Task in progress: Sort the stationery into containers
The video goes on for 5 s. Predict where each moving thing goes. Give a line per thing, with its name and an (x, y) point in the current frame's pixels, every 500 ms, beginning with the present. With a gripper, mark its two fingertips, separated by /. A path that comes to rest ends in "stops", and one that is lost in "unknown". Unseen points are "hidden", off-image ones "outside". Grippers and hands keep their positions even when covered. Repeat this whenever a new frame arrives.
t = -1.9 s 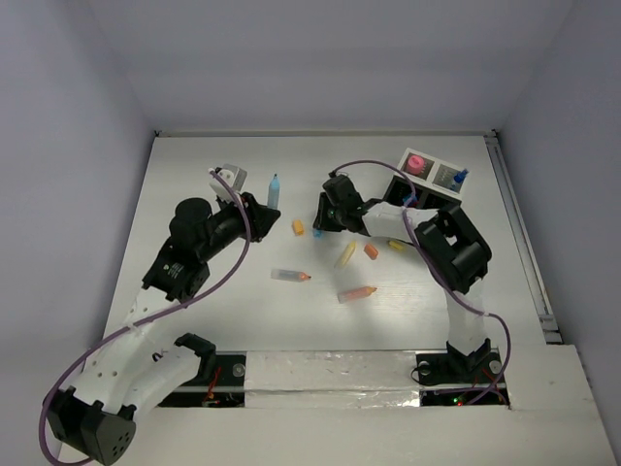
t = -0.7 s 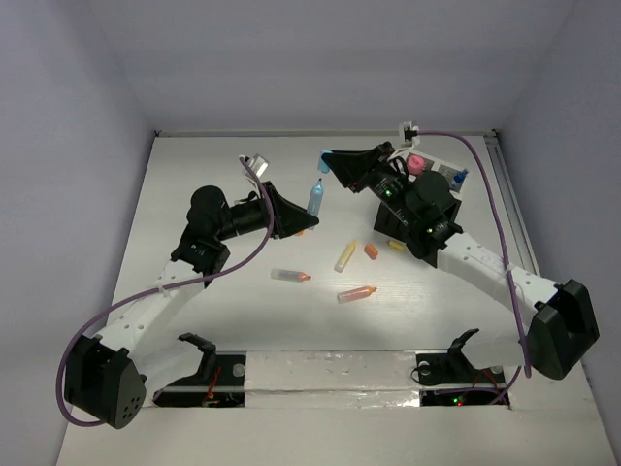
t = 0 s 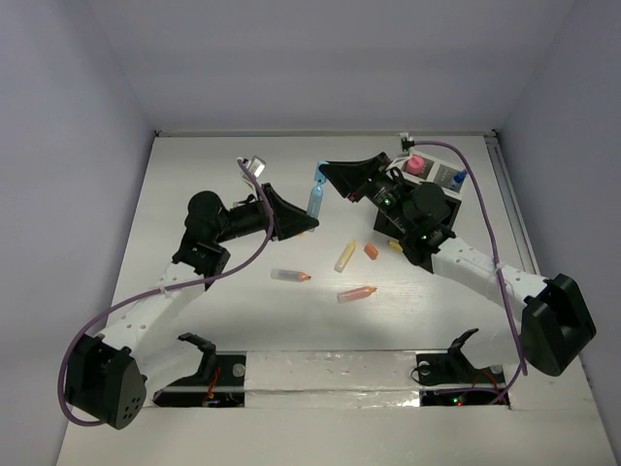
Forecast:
blue highlighter: (314, 206) (314, 206) (314, 207) (314, 207) (314, 207) (314, 207) (315, 208) (318, 208) (320, 210) (322, 214) (328, 217)
blue cap: (321, 172) (322, 170) (323, 175) (324, 174) (323, 172) (322, 181) (322, 184) (326, 184) (329, 187) (330, 192) (333, 196)
robot's left gripper: (317, 218)/(318, 220) (317, 220)/(318, 222) (316, 219)/(317, 221) (316, 221)/(317, 223) (316, 221)/(317, 223) (316, 221)/(317, 223) (316, 220)/(317, 221) (319, 219)/(319, 221) (323, 221)/(323, 222) (322, 223)/(323, 224) (302, 211)/(314, 227)
robot's right gripper: (321, 163)/(324, 162) (323, 160)/(325, 158) (323, 167)/(325, 165) (325, 165)/(327, 164) (324, 162)/(326, 161) (322, 170)/(324, 169) (321, 178)/(322, 176) (326, 180)/(326, 178) (329, 185)/(330, 183) (329, 188)/(330, 187) (332, 184)/(336, 184)

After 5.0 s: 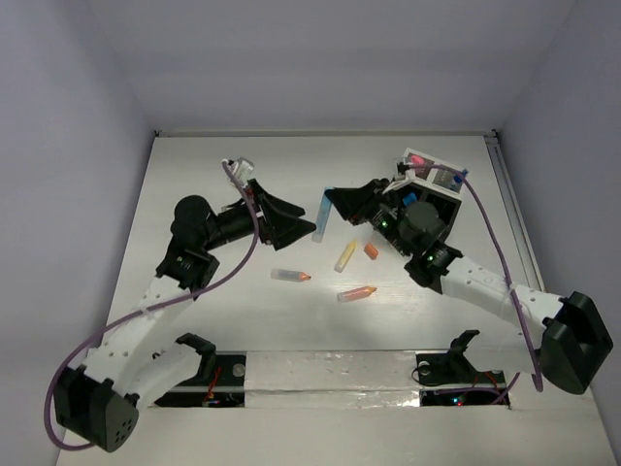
blue highlighter: (322, 219) (405, 189) (438, 197) (440, 216) stops
blue cap: (327, 198) (419, 171) hidden (446, 216) (447, 209) stops
robot's left gripper: (305, 210)/(315, 224) (276, 223)/(300, 241) (265, 224)/(291, 244) (263, 224)/(290, 242) (255, 222)/(285, 234) (244, 220)/(276, 227) (237, 221)/(270, 225) (241, 221)/(272, 227) (243, 221)/(274, 227) stops
robot's right gripper: (329, 187)/(332, 187) (419, 159)/(425, 162) (463, 172)/(468, 175) (445, 174)/(470, 186) (356, 201)/(367, 199) (302, 276)/(317, 262) (296, 280)/(312, 261) (328, 250)/(344, 242) (339, 255)/(359, 252) (335, 250)/(355, 247) (332, 243)/(351, 241)

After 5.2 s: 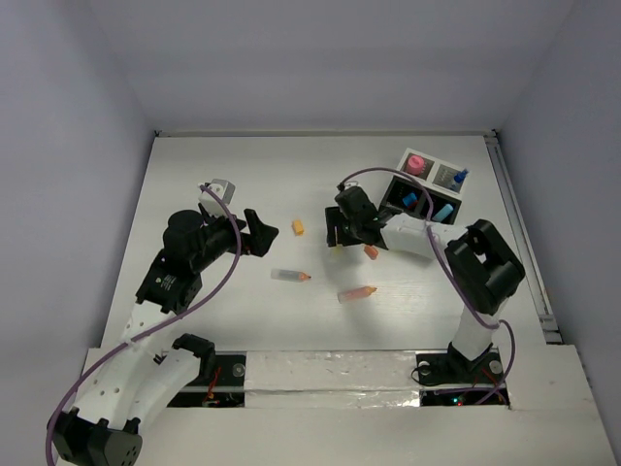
yellow highlighter: (339, 246) (342, 248) (344, 247) (304, 219) (273, 201) (262, 206) (259, 209) (262, 210) (268, 214) stops
robot's left gripper: (246, 222)/(277, 229) (248, 222)/(277, 228) (254, 223)/(282, 230) (262, 221)/(286, 229) (265, 222)/(284, 227) (264, 220)/(274, 222) (265, 222)/(269, 222) (266, 224)/(270, 225) (272, 228)/(275, 230) stops
robot's right gripper: (329, 240)/(348, 237) (337, 240)/(347, 238) (340, 241)/(346, 239) (314, 198)/(321, 198) (263, 199)/(268, 198) (257, 199)/(262, 198) (254, 207)/(260, 206) (320, 195)/(334, 195) (380, 243)/(383, 243) (387, 254)/(401, 251) (388, 248)/(400, 243)

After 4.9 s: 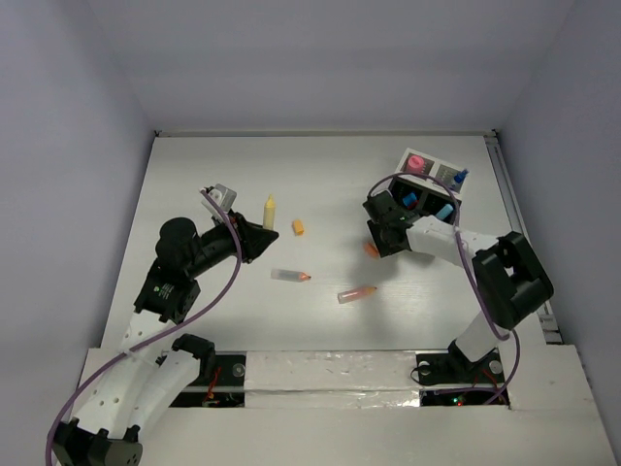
yellow highlighter: (269, 215) (269, 215) (271, 215) (277, 216) (282, 217) stops
yellow cap: hidden (396, 247) (386, 235) (365, 211) (344, 187) (312, 175) (293, 180) (287, 184) stops
robot's left gripper: (274, 230)/(277, 232) (274, 230)/(278, 232) (274, 230)/(278, 232) (275, 230)/(278, 232) (286, 232)/(288, 234) (293, 235)/(295, 237) stops
robot's right gripper: (388, 249)/(401, 244) (391, 243)/(396, 240) (387, 246)/(396, 242) (388, 246)/(394, 244) (351, 185)/(356, 184) (304, 168)/(305, 168) (291, 175)/(291, 174) (286, 178)/(285, 177) (286, 179)/(285, 178) (285, 181)/(284, 180) (282, 185)/(280, 185)

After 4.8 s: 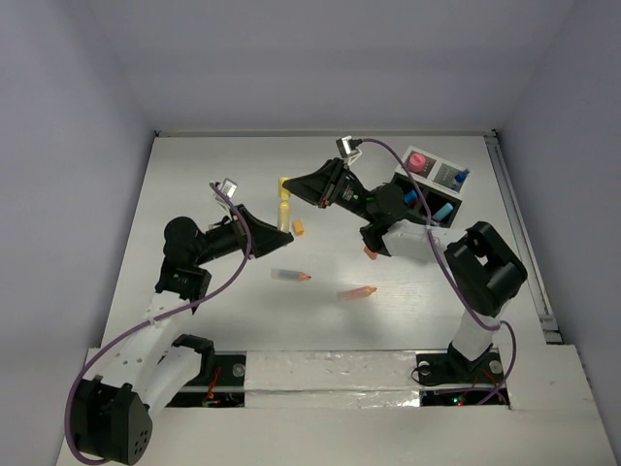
yellow highlighter: (283, 218) (283, 218) (284, 219) (285, 219) (286, 218) (287, 218) (288, 219) (290, 222) (292, 225) (328, 212) (372, 195)
yellow cap: (284, 188) (284, 186) (285, 187) (286, 187) (287, 192) (289, 194) (291, 196) (295, 200) (298, 203) (337, 190) (386, 174)
robot's left gripper: (292, 234)/(293, 235) (291, 232)/(292, 233) (292, 233)/(292, 235) (292, 233)/(293, 235) (293, 232)/(294, 234) (293, 229)/(294, 231) (295, 231)/(295, 233) (297, 231)/(297, 232) (296, 236)/(297, 237) (289, 219)/(293, 225) (254, 216)/(278, 232)
robot's right gripper: (282, 185)/(281, 185) (283, 184)/(282, 185) (284, 185)/(283, 185) (285, 186)/(283, 185) (285, 190)/(284, 189) (288, 192)/(286, 191) (294, 198)/(293, 196) (297, 200)/(297, 197) (293, 206)/(294, 204) (281, 215)/(282, 213) (338, 177)/(341, 177)

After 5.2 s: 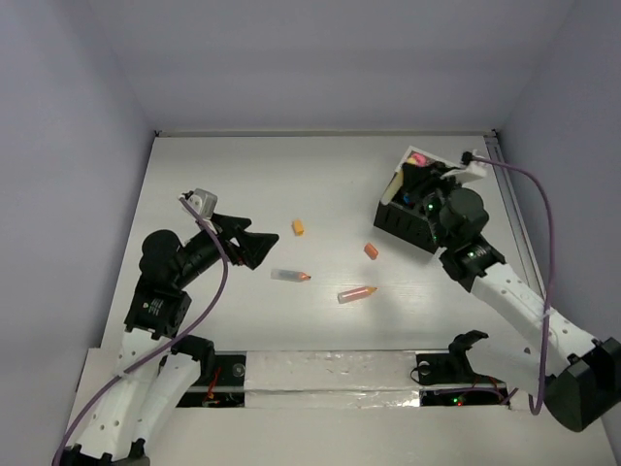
yellow highlighter: (393, 187) hidden hidden hidden hidden hidden (437, 218) stops
yellow cap: (408, 166) hidden hidden (443, 216) stops
robot's left gripper: (252, 220)/(278, 234) (257, 230)/(283, 247) (257, 231)/(283, 248) (254, 229)/(281, 244) (252, 230)/(278, 239) (248, 230)/(276, 238) (245, 229)/(273, 236) (244, 230)/(272, 235) (246, 230)/(272, 235) (241, 227)/(268, 231) (238, 225)/(266, 229)
robot's right gripper: (406, 162)/(411, 164) (455, 180)/(461, 182) (441, 183)/(460, 190) (397, 186)/(406, 186) (316, 264)/(328, 252) (292, 284)/(303, 267) (297, 277)/(306, 264) (296, 278)/(302, 268) (294, 286)/(302, 268) (285, 288)/(295, 272) (287, 275)/(291, 269)

